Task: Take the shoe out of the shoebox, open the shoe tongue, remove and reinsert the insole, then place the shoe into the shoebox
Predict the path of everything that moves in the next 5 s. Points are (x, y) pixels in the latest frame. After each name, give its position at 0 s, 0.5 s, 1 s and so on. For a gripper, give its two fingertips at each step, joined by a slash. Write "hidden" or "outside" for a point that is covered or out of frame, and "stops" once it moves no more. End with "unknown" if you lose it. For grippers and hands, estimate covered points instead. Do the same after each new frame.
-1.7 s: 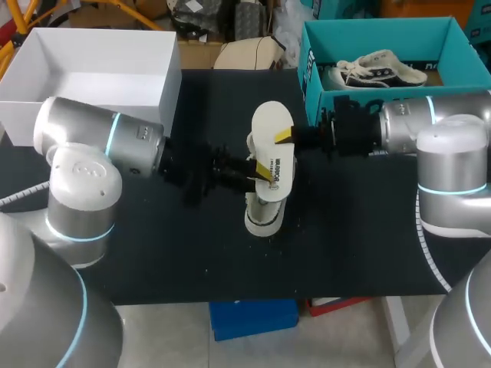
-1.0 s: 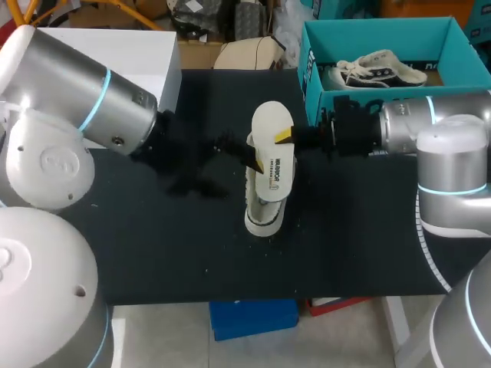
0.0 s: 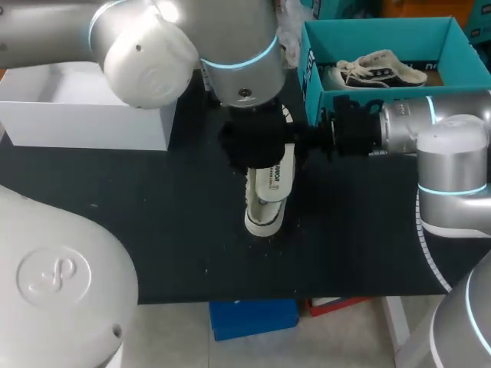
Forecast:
robot's left gripper: (299, 166)/(252, 172) (299, 168)/(252, 167) (301, 162)/(254, 162) (296, 141)/(250, 142) (289, 118)/(245, 119) (288, 92)/(247, 94) (291, 90)/(250, 93) (294, 112)/(251, 116) (299, 147)/(253, 152) (308, 162)/(261, 172) (292, 155)/(248, 171)

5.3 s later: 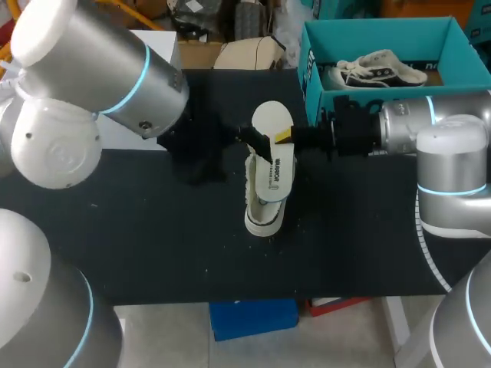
white Warrior insole: (273, 151) (273, 151) (273, 151) (273, 151) (273, 151) (273, 151) (273, 151) (273, 152) (273, 152) (267, 160) (252, 179)
robot's left gripper: (271, 161)/(231, 177) (245, 165)/(219, 186) (228, 164)/(227, 188) (216, 174)/(230, 196) (216, 170)/(227, 193) (228, 156)/(234, 178) (244, 155)/(246, 175) (264, 149)/(264, 165) (273, 152)/(273, 160) (278, 154)/(278, 156) (255, 176)/(255, 178)
robot's right gripper: (273, 141)/(274, 142) (273, 141)/(274, 142) (273, 141)/(274, 142) (273, 141)/(274, 142) (273, 141)/(274, 142) (273, 141)/(274, 142) (273, 141)/(274, 142) (273, 141)/(274, 142) (273, 141)/(274, 142) (274, 137)/(276, 143) (292, 126)/(306, 148)

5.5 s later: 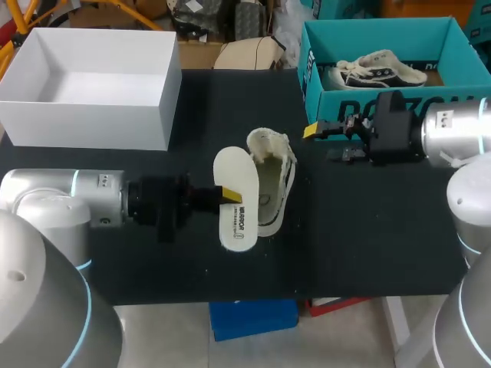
white Warrior insole: (237, 199) (237, 206) (238, 214) (241, 221) (244, 228) (253, 220) (258, 221) (253, 222) (251, 220) (256, 212) (259, 203)
robot's left gripper: (241, 200)/(240, 202) (240, 207)/(239, 209) (241, 215)/(240, 217) (244, 227)/(243, 228) (247, 230)/(245, 232) (258, 219)/(256, 221) (259, 224)/(257, 226) (252, 224)/(250, 226) (252, 226)/(250, 227) (257, 215)/(255, 217) (262, 202)/(260, 204)
robot's right gripper: (305, 134)/(325, 154) (303, 138)/(325, 153) (314, 179)/(345, 186) (326, 199)/(359, 206) (324, 199)/(358, 206) (328, 200)/(363, 207) (333, 201)/(368, 207) (336, 201)/(369, 207) stops

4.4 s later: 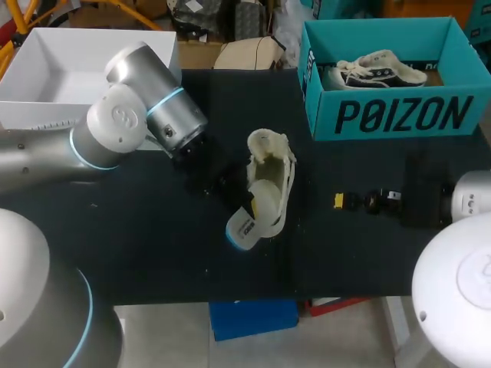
white Warrior insole: (255, 214) (259, 202) (259, 203) (260, 203) (263, 196) (267, 190) (268, 187) stops
robot's left gripper: (256, 218)/(254, 219) (261, 205)/(259, 206) (272, 197)/(252, 209) (255, 215)/(240, 222) (250, 214)/(248, 215) (257, 207)/(254, 208) (260, 199)/(258, 200) (265, 197)/(263, 198) (280, 195)/(267, 202) (262, 184)/(235, 193) (249, 202)/(247, 202)

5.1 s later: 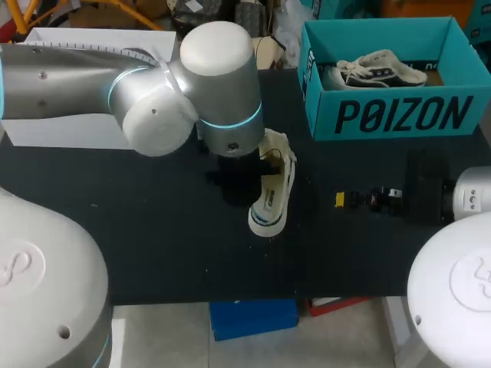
robot's left gripper: (250, 204)/(250, 204) (257, 211)/(257, 211) (265, 208)/(265, 208) (248, 154)/(248, 154) (231, 126)/(231, 126) (264, 118)/(264, 118) (275, 141)/(275, 141) (269, 165)/(269, 165) (277, 164)/(277, 164) (285, 175)/(285, 175) (290, 171)/(290, 171)

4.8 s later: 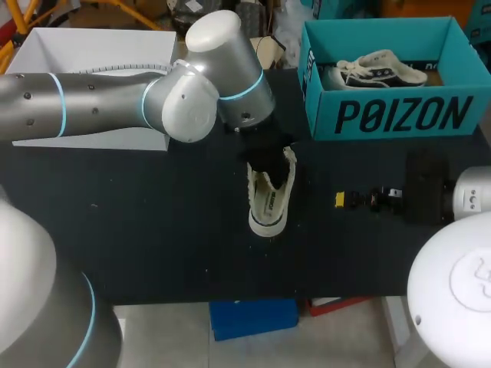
black and white canvas sneaker: (271, 186) (273, 186) (273, 186) (273, 186) (273, 186) (273, 186) (269, 172) (255, 138) (249, 121) (244, 109) (239, 97)
white Warrior insole: (270, 186) (273, 188) (273, 188) (273, 188) (273, 188) (273, 188) (268, 174) (256, 140) (250, 124) (246, 112) (241, 100)
robot's left gripper: (287, 180)/(287, 180) (282, 163)/(282, 163) (256, 161)/(248, 162) (257, 167)/(243, 169) (260, 182)/(246, 183) (258, 192)/(248, 192) (257, 183)/(256, 183) (240, 144)/(239, 144) (228, 108)/(227, 108) (222, 104)/(221, 105) (222, 104)/(221, 105)

